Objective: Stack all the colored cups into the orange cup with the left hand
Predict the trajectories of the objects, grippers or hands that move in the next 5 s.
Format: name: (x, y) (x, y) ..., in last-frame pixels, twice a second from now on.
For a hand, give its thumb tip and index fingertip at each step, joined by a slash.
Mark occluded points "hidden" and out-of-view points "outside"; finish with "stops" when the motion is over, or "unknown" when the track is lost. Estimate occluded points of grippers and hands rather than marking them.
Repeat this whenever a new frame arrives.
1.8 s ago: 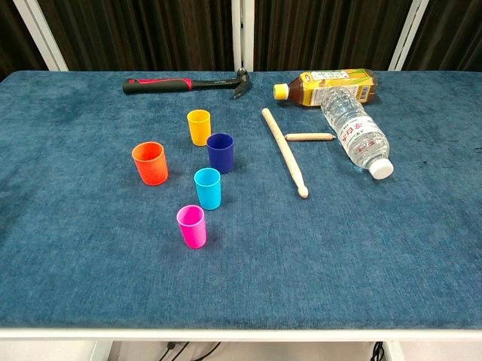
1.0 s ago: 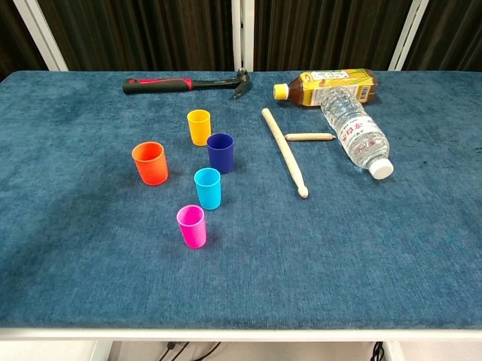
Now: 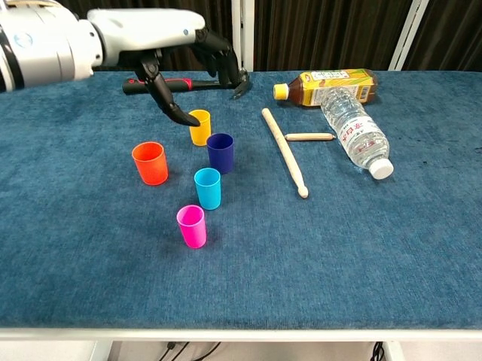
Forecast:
dark blue cup: (221, 153) (221, 153) (221, 153) (221, 153) (222, 153) (213, 135) (172, 116) (139, 132) (147, 135) (150, 147) (150, 159)
left robot hand: (198, 124)/(235, 84) (209, 139)/(241, 108) (209, 153)/(241, 124) (210, 164)/(240, 138) (213, 163)/(237, 140) (205, 145)/(227, 123) (165, 129)/(187, 104) (132, 144)/(154, 121) (141, 147)/(161, 125) (136, 146)/(175, 114) (150, 112)/(189, 71)

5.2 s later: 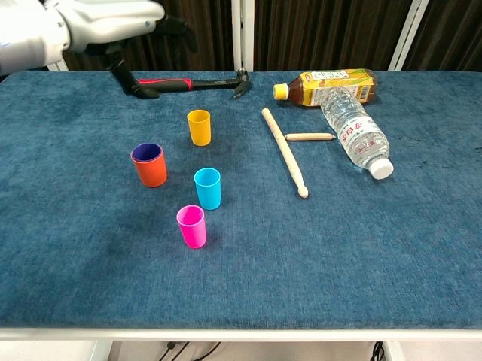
yellow cup: (200, 127) (200, 127) (200, 127) (201, 123) (187, 122) (149, 132) (137, 135) (140, 140) (148, 161) stops
left robot hand: (157, 95)/(194, 50) (193, 122)/(224, 85) (197, 135)/(219, 109) (199, 135)/(214, 115) (188, 132)/(199, 114) (150, 144)/(162, 123) (138, 148)/(151, 126) (142, 153)/(160, 128) (141, 146)/(169, 112) (194, 154)/(230, 116) (197, 183)/(232, 146)

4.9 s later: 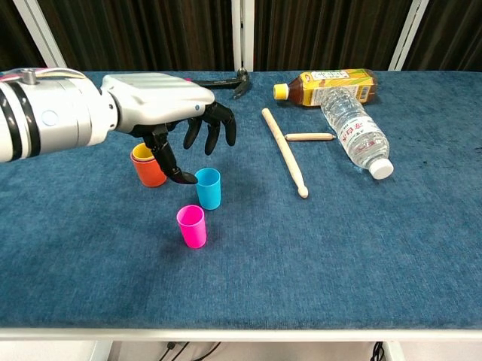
light blue cup: (208, 188) (208, 188) (208, 188) (208, 188) (200, 183) (167, 155) (144, 137) (142, 145) (148, 161) (148, 161) hidden
left robot hand: (197, 180)/(231, 144) (200, 191)/(233, 156) (201, 199)/(229, 169) (203, 203)/(222, 181) (199, 197)/(213, 174) (167, 168)/(179, 145) (145, 149)/(155, 125) (141, 147)/(159, 116) (146, 157)/(182, 112) (163, 192)/(208, 142) (180, 230)/(226, 182)

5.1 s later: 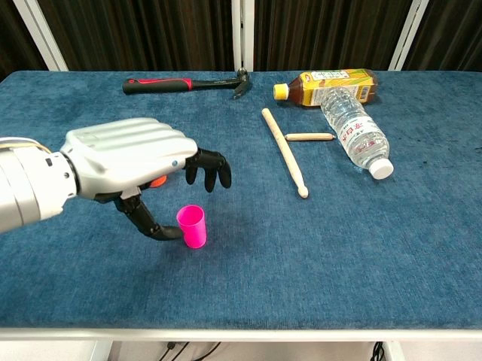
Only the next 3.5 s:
pink cup: (192, 226) (192, 226) (191, 226) (192, 219) (179, 183) (142, 130) (143, 141) (148, 161)
left robot hand: (182, 233)/(227, 187) (185, 241)/(224, 203) (187, 241)/(209, 217) (192, 232)/(207, 210) (179, 195)/(192, 172) (144, 137)/(153, 117) (145, 147)/(154, 128) (140, 146)/(175, 89)

